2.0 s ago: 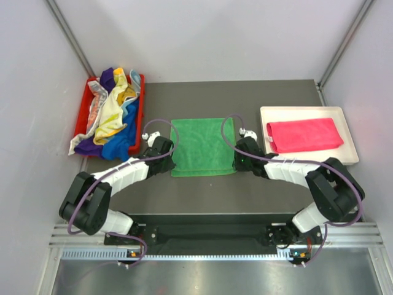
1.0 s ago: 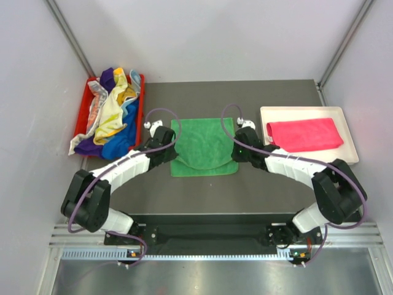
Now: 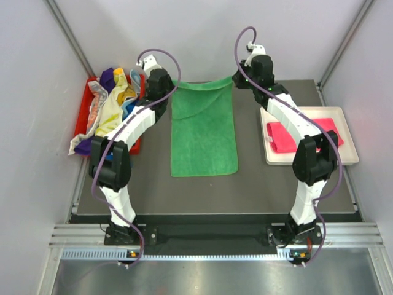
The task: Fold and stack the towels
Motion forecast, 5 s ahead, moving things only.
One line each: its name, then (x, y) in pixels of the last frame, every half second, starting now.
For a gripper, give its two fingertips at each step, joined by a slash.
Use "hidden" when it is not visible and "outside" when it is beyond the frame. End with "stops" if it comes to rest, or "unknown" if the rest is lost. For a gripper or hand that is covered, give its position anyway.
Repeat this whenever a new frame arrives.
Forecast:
green towel: (203, 130) (203, 131) (204, 133) (204, 135) (204, 137) (204, 142) (204, 145) (204, 148) stops
robot's left gripper: (169, 81)/(169, 81) (168, 82)/(168, 82) (165, 88)/(165, 88) (165, 94)/(165, 94) (164, 97)/(164, 97) (166, 112)/(166, 112) (167, 108)/(167, 108) (167, 130)/(167, 130) (169, 147)/(169, 147) (167, 139)/(167, 139) (168, 169)/(168, 169)
robot's right gripper: (233, 77)/(233, 77) (235, 83)/(235, 83) (239, 91)/(239, 91) (241, 100)/(241, 100) (243, 103)/(243, 103) (243, 119)/(243, 119) (243, 124)/(243, 124) (242, 137)/(242, 137) (240, 153)/(240, 153) (240, 153)/(240, 153) (238, 170)/(238, 170)

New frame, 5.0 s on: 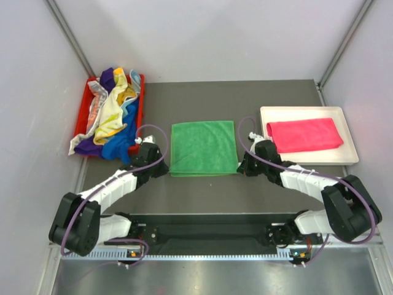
robot's left gripper: (168, 169)/(168, 169) (167, 169)/(172, 167) (167, 133)/(171, 131) (170, 124)/(173, 122) (171, 124)/(175, 122) (170, 128)/(175, 126) (170, 128)/(175, 126) (173, 127)/(173, 127) (172, 123)/(172, 123) (170, 120)/(173, 118) (166, 121)/(173, 118)
robot's right gripper: (238, 170)/(238, 170) (236, 171)/(242, 171) (234, 135)/(241, 135) (234, 127)/(241, 128) (233, 126)/(239, 127) (232, 127)/(239, 128) (233, 129)/(239, 129) (228, 138)/(234, 139) (227, 143)/(233, 143) (228, 143)/(233, 143) (231, 128)/(238, 128)

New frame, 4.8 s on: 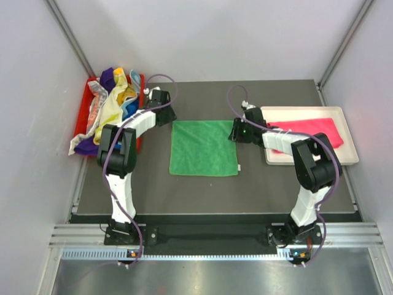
robot's left gripper: (166, 122)/(174, 119) (170, 120)/(178, 118) (173, 128)/(177, 127) (177, 133)/(177, 133) (173, 138)/(173, 138) (173, 139)/(173, 139) (173, 119)/(176, 118) (174, 125)/(177, 124) (171, 123)/(177, 122) (166, 118)/(174, 116) (169, 124)/(177, 122)
robot's right gripper: (230, 138)/(236, 138) (231, 124)/(238, 124) (232, 122)/(234, 122) (234, 120)/(234, 120) (237, 119)/(237, 119) (238, 121)/(240, 121) (236, 121)/(242, 123) (236, 123)/(243, 124) (235, 123)/(243, 124) (238, 119)/(246, 120) (229, 121)/(238, 122)

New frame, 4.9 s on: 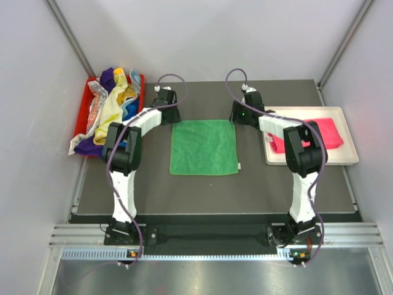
green towel: (204, 147) (204, 147) (204, 147) (204, 147) (206, 143) (206, 143) (206, 142) (205, 148) (205, 152) stops
robot's left gripper: (169, 122)/(177, 121) (170, 123)/(177, 122) (173, 123)/(177, 122) (178, 120)/(178, 120) (178, 117)/(178, 117) (179, 116)/(179, 116) (180, 111)/(180, 111) (176, 125)/(176, 125) (174, 136)/(174, 136) (175, 143)/(175, 143) (176, 149)/(176, 149)
robot's right gripper: (230, 120)/(238, 121) (231, 123)/(237, 123) (230, 123)/(233, 123) (232, 122)/(232, 122) (234, 117)/(234, 117) (235, 119)/(235, 119) (236, 120)/(236, 120) (238, 130)/(238, 130) (236, 142)/(236, 142) (238, 146)/(238, 146) (239, 150)/(239, 150)

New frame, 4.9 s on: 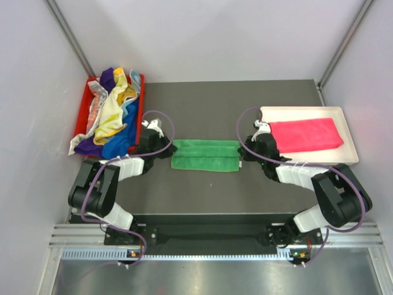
robot's left gripper: (176, 149)/(176, 149) (175, 150)/(176, 150) (169, 146)/(172, 146) (185, 142)/(187, 142) (186, 153)/(188, 152) (183, 158)/(184, 158) (179, 163)/(179, 163) (174, 166)/(175, 166) (173, 163)/(174, 162) (205, 152)/(206, 152) (213, 163)/(213, 163)
robot's right gripper: (239, 149)/(239, 149) (237, 155)/(239, 155) (238, 150)/(243, 150) (231, 144)/(236, 144) (232, 152)/(236, 152) (232, 155)/(236, 155) (234, 163)/(239, 163) (235, 166)/(240, 166) (236, 164)/(244, 163) (234, 152)/(244, 152) (228, 155)/(239, 155)

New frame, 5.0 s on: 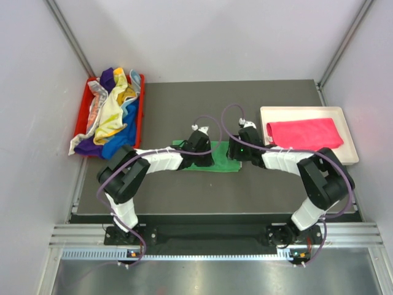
green towel: (206, 156) (206, 156) (228, 153) (260, 144) (277, 132) (286, 126) (295, 127) (303, 134) stops
robot's left gripper: (213, 163)/(213, 163) (207, 160)/(207, 160) (193, 143)/(194, 143) (185, 152)/(185, 152) (185, 155)/(186, 155) (187, 157)/(187, 157) (188, 160)/(188, 161) (188, 162)/(188, 162) (185, 160)/(187, 160) (135, 121)/(143, 117) (115, 119)/(123, 113)
robot's right gripper: (227, 155)/(238, 155) (231, 155)/(231, 155) (250, 145)/(250, 145) (285, 129)/(285, 129) (301, 113)/(301, 113) (313, 109)/(313, 109) (321, 112)/(321, 112) (313, 126)/(330, 125) (309, 113)/(331, 115) (245, 125)/(265, 124) (234, 130)/(252, 128)

